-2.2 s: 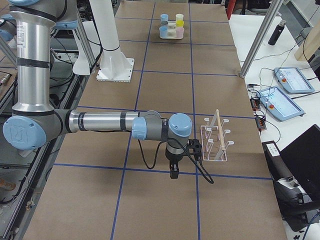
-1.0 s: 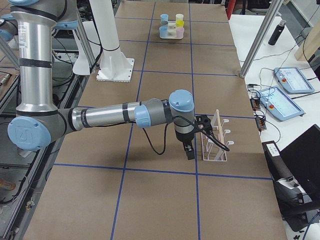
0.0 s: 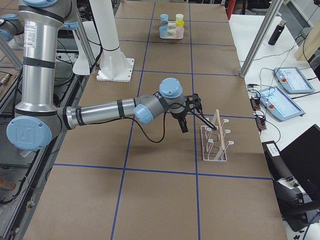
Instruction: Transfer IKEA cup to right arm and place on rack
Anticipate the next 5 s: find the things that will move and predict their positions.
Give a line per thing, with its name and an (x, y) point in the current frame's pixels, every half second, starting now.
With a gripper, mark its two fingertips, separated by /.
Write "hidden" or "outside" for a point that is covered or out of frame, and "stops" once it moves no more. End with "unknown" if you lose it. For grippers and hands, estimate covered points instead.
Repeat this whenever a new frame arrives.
white cup: (179, 19) (179, 19) (179, 19) (179, 19) (178, 18) (184, 11) (190, 4) (191, 3) (189, 7) (185, 13) (182, 17)
robot's left gripper: outside/(185, 1) (184, 7)/(182, 11) (182, 12)/(180, 15) (181, 15)/(180, 17) (179, 16)/(179, 16) (184, 8)/(184, 8) outside outside (187, 6)/(188, 6) (183, 12)/(183, 12) (179, 16)/(179, 16)
robot's right gripper: (181, 115)/(186, 130) (179, 111)/(182, 125) (178, 111)/(182, 125) (178, 112)/(181, 126) (178, 111)/(182, 125) (182, 105)/(187, 118) (187, 87)/(195, 99) (191, 74)/(201, 82) (187, 58)/(198, 64) (175, 44)/(186, 47) (170, 37)/(180, 39)

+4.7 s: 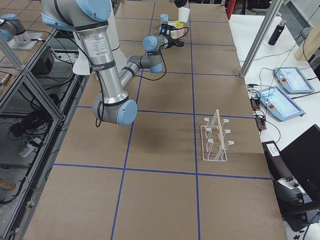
white cup: (183, 15) (180, 19) (177, 23) (175, 25) (174, 26) (173, 26) (173, 26) (173, 27) (173, 29) (173, 31) (184, 41)
robot's left gripper: (181, 14)/(181, 14) (177, 18)/(177, 18) (174, 24)/(174, 24) (173, 24)/(173, 24) (171, 25)/(172, 25) (170, 27)/(170, 27) (170, 27)/(170, 27) (170, 27)/(170, 27) (168, 26)/(173, 25) (170, 23)/(176, 21) (175, 23)/(179, 23)
robot's right gripper: (173, 39)/(183, 43) (169, 35)/(180, 37) (169, 33)/(179, 34) (169, 33)/(179, 34) (169, 32)/(179, 34) (169, 32)/(179, 34) (170, 33)/(179, 34) (170, 33)/(178, 34) (170, 35)/(178, 36) (172, 37)/(179, 38) (180, 47)/(186, 48)

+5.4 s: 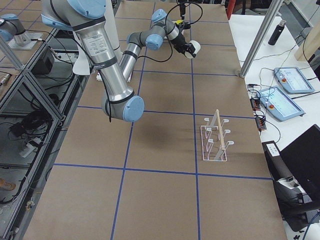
white cup: (193, 49) (206, 63) (222, 86) (237, 108) (242, 127) (245, 140) (242, 142) (240, 143) (237, 144) (236, 143) (234, 144)
robot's left gripper: (182, 17)/(183, 19) (184, 6)/(182, 10) stops
robot's right gripper: (188, 57)/(195, 57) (200, 70)/(209, 67) (216, 90)/(228, 85) (238, 120)/(249, 113) (245, 143)/(256, 135) (243, 148)/(253, 140) (240, 150)/(250, 142) (237, 154)/(247, 146) (235, 153)/(245, 145) (234, 152)/(243, 144) (233, 151)/(243, 142)

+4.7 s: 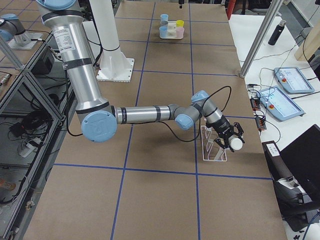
white cup: (235, 143) (234, 145) (232, 146) stops
robot's left gripper: (183, 4)/(181, 8) (183, 4)/(181, 8) (183, 4)/(181, 8) (183, 3)/(181, 7) (183, 3)/(181, 7) (182, 3)/(180, 8) (182, 7)/(180, 12) (181, 14)/(179, 19) (181, 18)/(180, 22) stops
robot's right gripper: (234, 151)/(243, 143) (232, 150)/(243, 140) (231, 148)/(244, 137) (228, 137)/(243, 128) (214, 107)/(230, 102) (196, 84)/(209, 87) (186, 67)/(195, 74) (181, 62)/(190, 69) stops

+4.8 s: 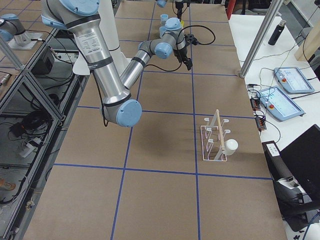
yellow cup: (180, 25) (182, 21) (184, 18) (186, 15) (188, 10) (184, 15) (181, 20) (179, 23) (178, 25) (177, 26) (176, 28)
robot's left gripper: (180, 20)/(180, 22) (180, 21)/(180, 21) (181, 20)/(181, 20) (186, 9)/(186, 10) (187, 4)/(187, 4) (184, 7)/(184, 7) (179, 17)/(179, 17) (177, 20)/(177, 20) (176, 21)/(176, 21) (175, 24)/(175, 24) (175, 24)/(175, 24)
robot's right gripper: (181, 63)/(189, 69) (181, 63)/(189, 70) (181, 61)/(189, 68) (181, 56)/(190, 61) (178, 49)/(186, 53) (176, 43)/(185, 48) (175, 39)/(185, 42) (172, 35)/(182, 37) (171, 34)/(181, 36) stops

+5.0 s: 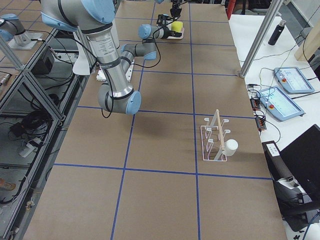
yellow cup: (177, 28) (176, 28) (175, 29) (175, 30) (178, 33) (184, 38) (197, 48) (210, 60) (223, 75) (229, 93) (236, 110)
robot's left gripper: (175, 24)/(175, 24) (175, 25)/(175, 25) (175, 25)/(175, 25) (174, 25)/(175, 24) (174, 21)/(178, 20) (180, 18)/(182, 19) (185, 8)/(184, 12) (186, 5)/(184, 9) (187, 1)/(184, 5) stops
robot's right gripper: (172, 32)/(181, 35) (171, 32)/(180, 34) (171, 31)/(179, 33) (171, 32)/(179, 34) (173, 34)/(181, 35) (180, 41)/(187, 41) (193, 52)/(201, 49) (207, 66)/(216, 60) (221, 83)/(231, 75) (233, 102)/(243, 93) (241, 122)/(249, 112)

